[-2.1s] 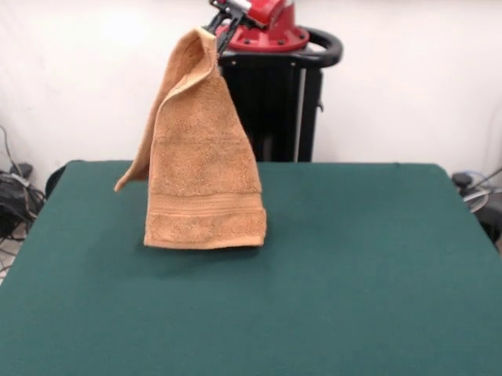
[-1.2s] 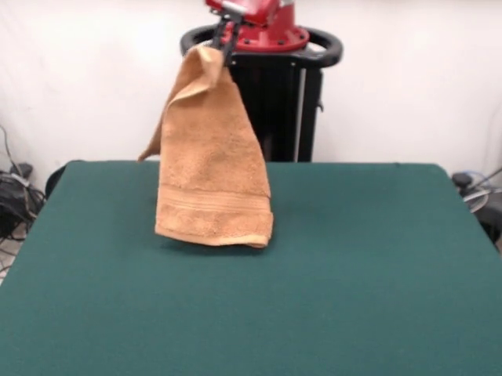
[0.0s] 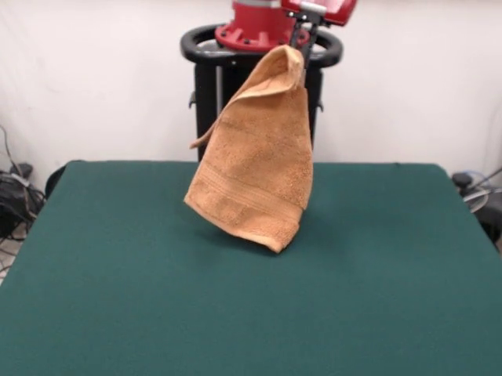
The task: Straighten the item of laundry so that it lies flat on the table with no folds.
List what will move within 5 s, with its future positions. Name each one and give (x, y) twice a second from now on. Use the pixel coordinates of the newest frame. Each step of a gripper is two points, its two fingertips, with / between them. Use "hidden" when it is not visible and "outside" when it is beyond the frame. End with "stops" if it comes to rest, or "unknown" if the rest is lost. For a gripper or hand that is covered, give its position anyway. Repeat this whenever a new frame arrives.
orange towel: (258, 155) (273, 155) (307, 154) (344, 153) (353, 166) (348, 183) (340, 188) (313, 195) (260, 208) (238, 227) (236, 233)
gripper: (297, 65)/(297, 65) (314, 64)/(314, 64) (346, 59)/(346, 59) (377, 55)/(377, 55) (380, 70)/(380, 70) (316, 126)/(316, 126) (295, 144)/(295, 144) (258, 147)/(258, 147) (197, 156)/(197, 156) (165, 182)/(165, 182) (160, 227)/(160, 227)

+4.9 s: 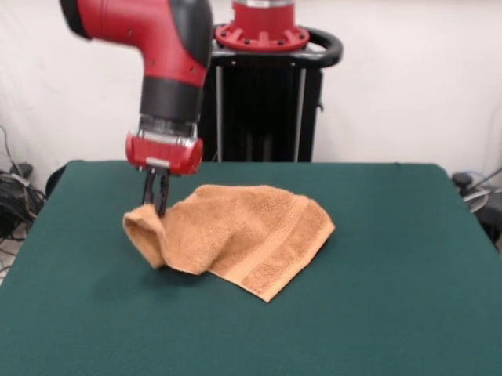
orange towel: (235, 233) (238, 234) (246, 235) stops
gripper: (155, 212)/(155, 212) (171, 238)/(171, 238) (191, 244)/(171, 242) (200, 239)/(176, 237) (201, 210)/(176, 207) (219, 195)/(193, 191) (253, 209)/(228, 207) (268, 216)/(243, 215) (270, 216)/(245, 216) (279, 215)/(252, 214) (295, 224)/(267, 225)

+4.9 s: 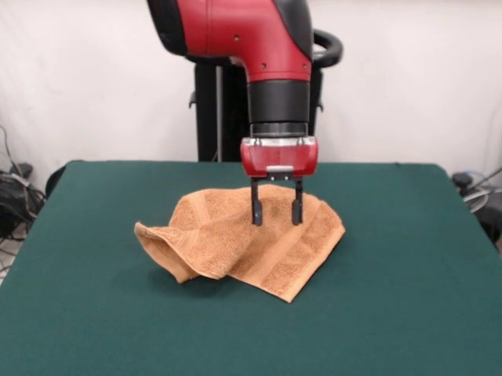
gripper: (294, 222)/(266, 222) (307, 235)/(280, 236) (316, 247)/(290, 249) (324, 267)/(297, 269) (316, 282)/(289, 284) (293, 281)/(267, 280) (271, 278)/(245, 276) (260, 271)/(235, 269) (257, 265)/(232, 263) (259, 265)/(234, 263) (263, 262)/(263, 262)

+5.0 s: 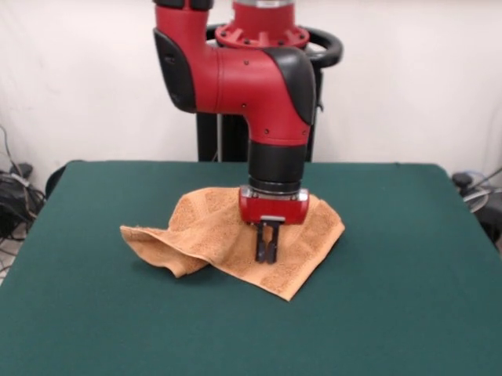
gripper: (267, 261)/(267, 261) (273, 252)/(273, 252) (279, 250)/(255, 249) (279, 252)/(255, 251) (279, 252)/(255, 251) (278, 253)/(254, 251) (274, 253)/(259, 252) (265, 253)/(265, 253) stops

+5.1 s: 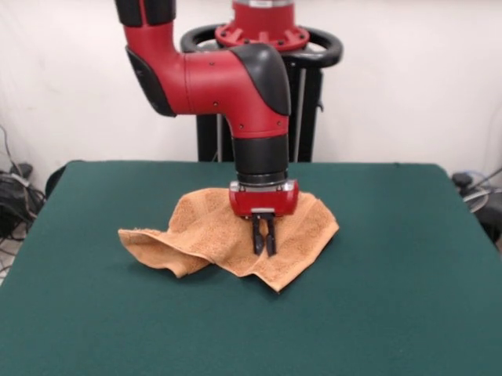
orange towel: (236, 233) (236, 233) (237, 234) (241, 235) (270, 244) (303, 254) (329, 254) (333, 254) (335, 251) (335, 240) (336, 230)
gripper: (269, 253)/(269, 253) (269, 253)/(269, 253) (272, 254)/(272, 254) (277, 255)/(277, 255) (327, 264)/(327, 264) (394, 264)/(394, 264) (413, 262)/(413, 262) (422, 260)/(418, 262) (422, 257)/(417, 259) (422, 227)/(412, 231) (428, 203)/(406, 210)

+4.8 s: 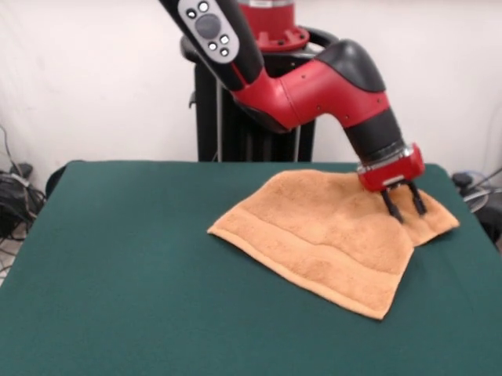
gripper: (423, 214)/(410, 219) (428, 197)/(406, 204) (423, 185)/(401, 193) (406, 157)/(383, 164) (372, 156)/(350, 159) (346, 141)/(328, 139) (346, 140)/(329, 136) (345, 146)/(328, 142) (348, 153)/(330, 147) (359, 162)/(341, 157) (370, 174)/(351, 169)

